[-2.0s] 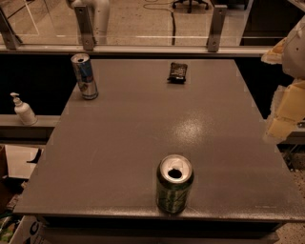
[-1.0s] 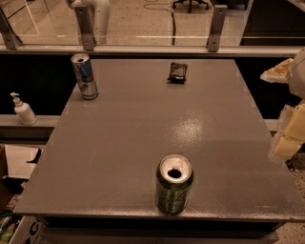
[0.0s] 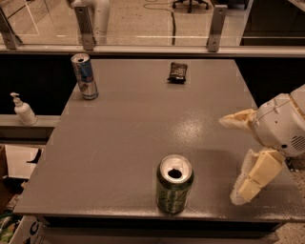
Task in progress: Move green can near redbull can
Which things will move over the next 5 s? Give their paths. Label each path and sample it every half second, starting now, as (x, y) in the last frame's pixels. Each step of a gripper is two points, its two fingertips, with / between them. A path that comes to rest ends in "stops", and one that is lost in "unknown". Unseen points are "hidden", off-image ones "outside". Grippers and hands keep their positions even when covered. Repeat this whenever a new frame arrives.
green soda can: (174, 184) (174, 184) (174, 184) (174, 184) (174, 184) (171, 182) (166, 177) (176, 160) (192, 126) (195, 117) (193, 119)
robot gripper with yellow fingers: (221, 121)/(235, 200) (213, 125)/(228, 205) (205, 129)/(222, 210) (195, 134)/(211, 216) (173, 141)/(185, 219) (153, 149)/(162, 214) (146, 155)/(151, 203) (156, 141)/(159, 175) (176, 107)/(175, 132) (179, 98)/(178, 122) (176, 100)/(175, 122)

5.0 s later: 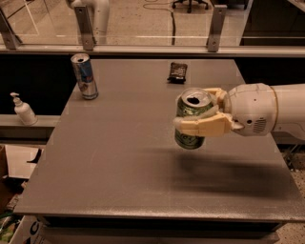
green soda can: (193, 119) (175, 106) (155, 91) (147, 80) (145, 76) (137, 75) (126, 75) (115, 79) (109, 81) (105, 81) (105, 81)
robot gripper with yellow fingers: (176, 100)/(175, 122) (161, 89)/(156, 109) (142, 77)/(136, 93) (137, 68)/(130, 80) (135, 64)/(128, 76) (127, 63)/(120, 74) (115, 63)/(108, 73) (105, 66)/(98, 77) (99, 68)/(91, 78) (96, 68)/(88, 78) (96, 68)/(88, 78)

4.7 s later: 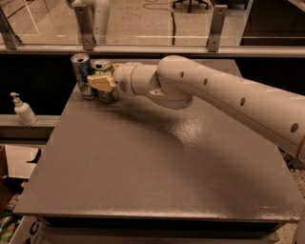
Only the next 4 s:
robot gripper with yellow fingers: (96, 68)/(88, 78) (96, 68)/(88, 78) (96, 67)/(87, 79) (100, 64)/(84, 84) (118, 61)/(90, 88) (140, 58)/(107, 87) (163, 53)/(134, 86) (176, 53)/(151, 88) (179, 52)/(153, 88)

